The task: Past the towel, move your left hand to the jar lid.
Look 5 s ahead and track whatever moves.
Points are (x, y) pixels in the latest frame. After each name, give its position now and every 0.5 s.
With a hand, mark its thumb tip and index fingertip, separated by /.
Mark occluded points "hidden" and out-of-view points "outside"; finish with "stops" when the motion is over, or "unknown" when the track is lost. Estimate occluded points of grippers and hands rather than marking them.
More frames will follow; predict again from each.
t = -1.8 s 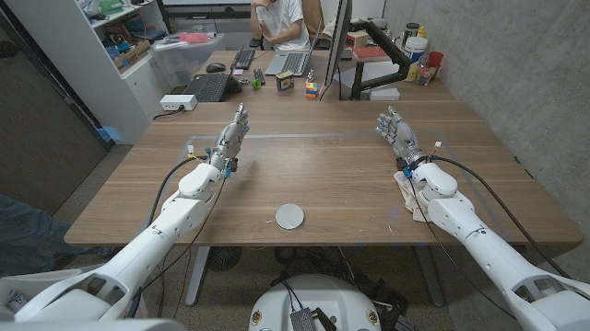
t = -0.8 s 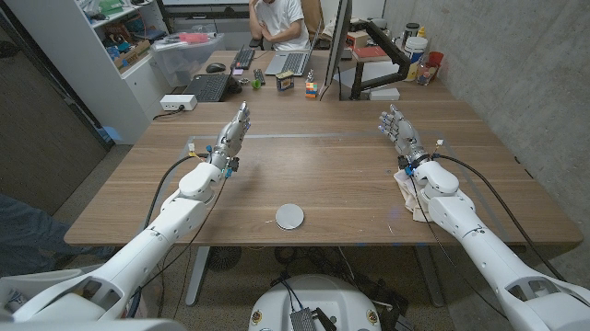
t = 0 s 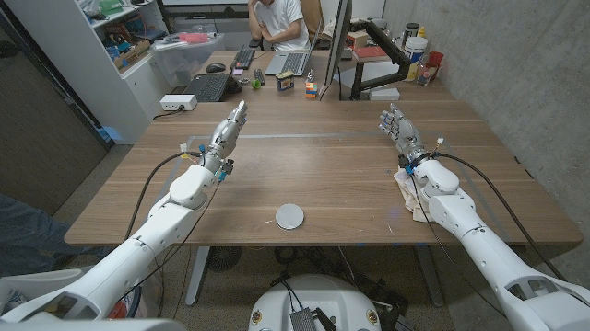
left robot hand: (242, 101)/(245, 107) (243, 103)/(244, 105) (243, 105)/(243, 103) (245, 108)/(243, 102) (254, 113)/(248, 100) (259, 116)/(253, 101) (266, 121)/(258, 105) (271, 129)/(261, 109) (276, 135)/(265, 113) (281, 142)/(271, 117) (290, 151)/(280, 125)

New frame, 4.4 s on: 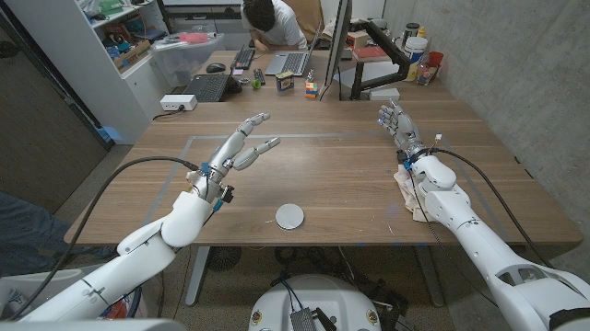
left robot hand: (279, 140)/(269, 116) (288, 149)/(278, 124) (296, 159)/(287, 131) (301, 168)/(294, 139) (306, 175)/(301, 146) (310, 182)/(307, 153) (313, 187)/(312, 159) (316, 193)/(317, 165) (318, 200)/(320, 173) (316, 208)/(321, 182) (315, 215)/(320, 190)
right robot hand: (392, 99)/(382, 107) (393, 98)/(383, 105) (395, 96)/(383, 104) (395, 96)/(383, 102) (397, 96)/(385, 103) (399, 96)/(387, 104) (401, 95)/(389, 103) (403, 94)/(391, 102) stops

